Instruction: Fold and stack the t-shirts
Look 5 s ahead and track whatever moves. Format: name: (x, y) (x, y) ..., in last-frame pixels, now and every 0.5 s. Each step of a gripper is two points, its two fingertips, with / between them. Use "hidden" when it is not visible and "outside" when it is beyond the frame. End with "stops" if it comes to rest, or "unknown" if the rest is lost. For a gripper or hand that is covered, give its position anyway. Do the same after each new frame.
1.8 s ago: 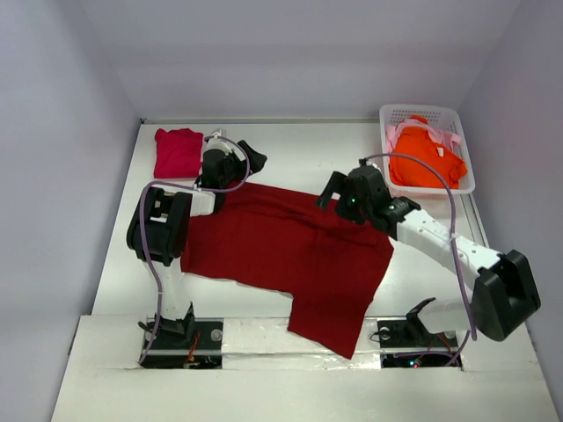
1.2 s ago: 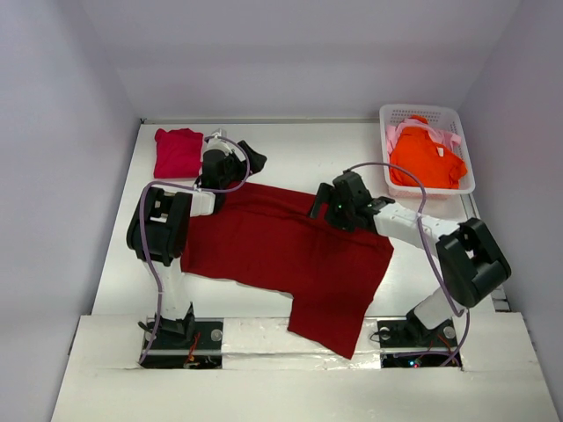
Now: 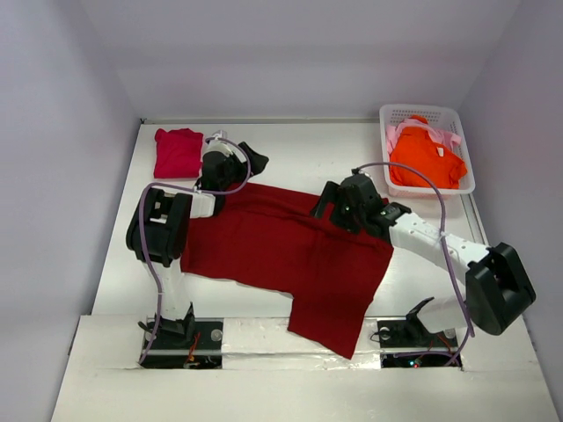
robot's left gripper: (248, 167)/(268, 158) (262, 193)/(282, 185) (273, 195)/(295, 188) (267, 196)/(290, 189) (256, 211)/(281, 204) (234, 232)/(261, 224) (221, 244)/(249, 233) (218, 256)/(243, 239) (218, 260)/(243, 242) (221, 265)/(246, 247) (221, 268)/(247, 252)
robot's right gripper: (311, 212)/(335, 222) (301, 189)/(326, 197) (300, 190)/(326, 198) (305, 200)/(330, 208) (312, 239)/(338, 247) (329, 258)/(352, 267) (320, 288)/(347, 294) (320, 300)/(347, 306) (314, 318)/(343, 320) (308, 332)/(337, 330) (306, 333)/(335, 331)

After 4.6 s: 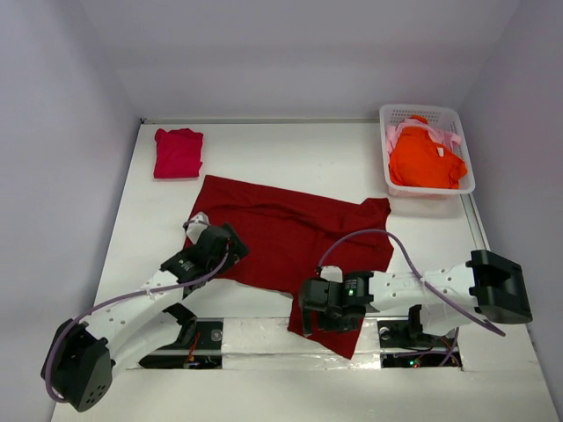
robot's left gripper: (221, 265)/(247, 248) (221, 268)/(247, 252) (227, 273)/(255, 259) (224, 262)/(249, 243) (233, 253)/(256, 234) (191, 252)/(210, 226) (202, 266)/(219, 240) (197, 260)/(215, 234) (195, 265)/(215, 239) (200, 272)/(221, 246) (209, 275)/(229, 248)
robot's right gripper: (307, 333)/(336, 331) (305, 333)/(335, 331) (304, 332)/(333, 330) (305, 331)/(334, 329) (306, 328)/(335, 326) (303, 324)/(332, 323) (300, 320)/(330, 319) (303, 321)/(332, 320) (304, 317)/(333, 317) (303, 313)/(331, 313) (302, 313)/(330, 312)

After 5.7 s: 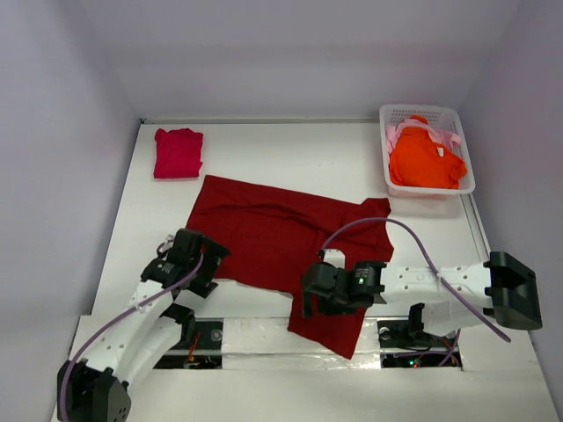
robot's left gripper: (216, 282)/(229, 254) (217, 277)/(230, 249) (213, 274)/(224, 245) (214, 277)/(226, 249) (219, 277)/(229, 253) (224, 272)/(227, 263) (227, 270)/(228, 269) stops
robot's right gripper: (304, 313)/(332, 312) (301, 312)/(330, 311) (302, 312)/(330, 311) (302, 311)/(331, 309) (305, 306)/(333, 305) (306, 305)/(334, 303) (308, 302)/(336, 302) (318, 319)/(345, 317) (330, 327)/(355, 326) (329, 335)/(354, 333) (341, 335)/(341, 335)

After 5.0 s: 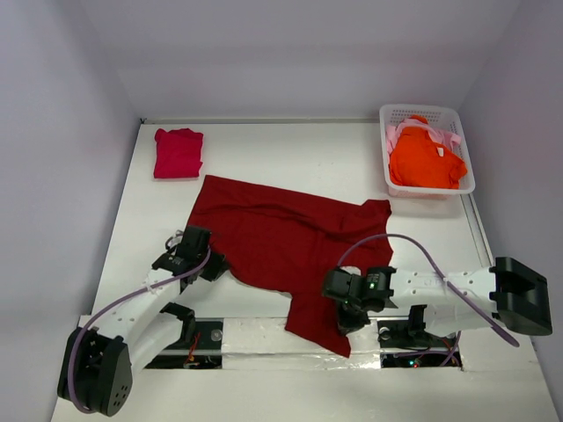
dark red t-shirt: (295, 250) (295, 247) (296, 243) (296, 237) (297, 230) (298, 228) (299, 224) (299, 221) (300, 219) stops
robot's left gripper: (227, 266)/(228, 265) (225, 265)/(225, 264) (225, 252)/(226, 251) (230, 243)/(231, 242) (232, 230)/(233, 229) (236, 222)/(237, 221) (236, 202)/(237, 201) (235, 195)/(236, 195) (238, 181)/(239, 180) (240, 178)/(241, 178) (242, 174)/(244, 173)
robot's right gripper: (341, 335)/(341, 335) (341, 317)/(341, 317) (345, 292)/(345, 292) (350, 269)/(350, 269) (359, 250)/(359, 250) (361, 236)/(361, 236) (362, 219)/(362, 219) (364, 209)/(364, 209) (369, 205)/(369, 205) (375, 198)/(375, 198) (378, 196)/(378, 196)

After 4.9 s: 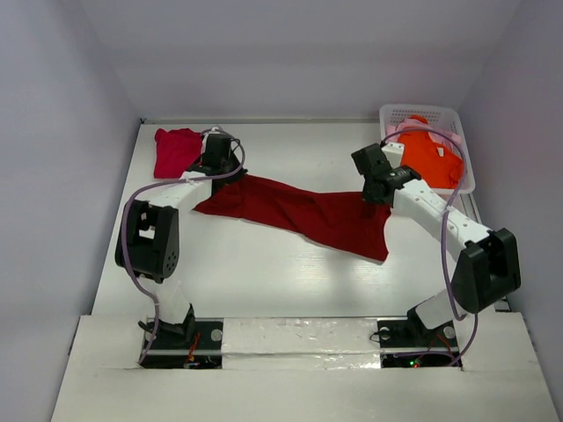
robot's left gripper: (242, 172)/(243, 172) (245, 170)/(246, 169) (246, 168)/(252, 165) (238, 174)/(262, 161) (239, 173)/(264, 161) (234, 183)/(260, 171) (227, 194)/(253, 179) (228, 203)/(254, 188) (228, 210)/(254, 194) (223, 202)/(248, 186) (224, 199)/(236, 191)
robot's right gripper: (378, 196)/(378, 196) (377, 192)/(377, 192) (370, 193)/(380, 195) (359, 180)/(389, 187) (303, 215)/(332, 215) (294, 214)/(321, 214) (297, 217)/(324, 218) (304, 210)/(331, 212) (307, 206)/(334, 209) stops

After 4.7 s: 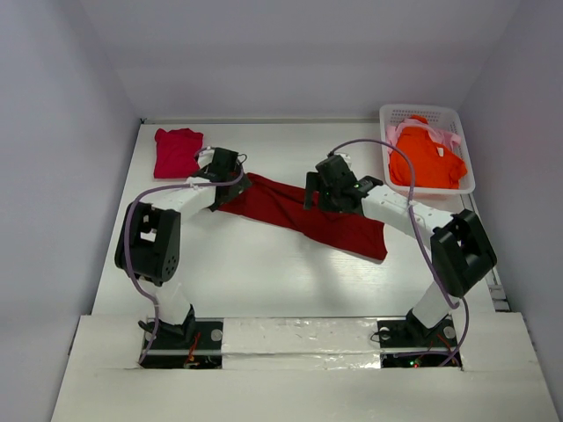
robot's left gripper: (220, 202)/(243, 187) (226, 199)/(235, 194) (230, 197)/(231, 196) (227, 196)/(228, 195) (220, 186)/(221, 185) (219, 187)/(220, 186) (213, 175)/(214, 175) (208, 169)/(210, 168) (213, 162)/(214, 161) (215, 160)/(216, 160) (196, 169)/(221, 154)
robot's right gripper: (308, 204)/(335, 207) (308, 205)/(335, 207) (308, 205)/(336, 208) (308, 206)/(336, 209) (308, 207)/(335, 211) (311, 211)/(338, 214) (318, 211)/(345, 217) (319, 214)/(346, 220) (319, 215)/(346, 221) (320, 217)/(347, 223) (322, 217)/(349, 225)

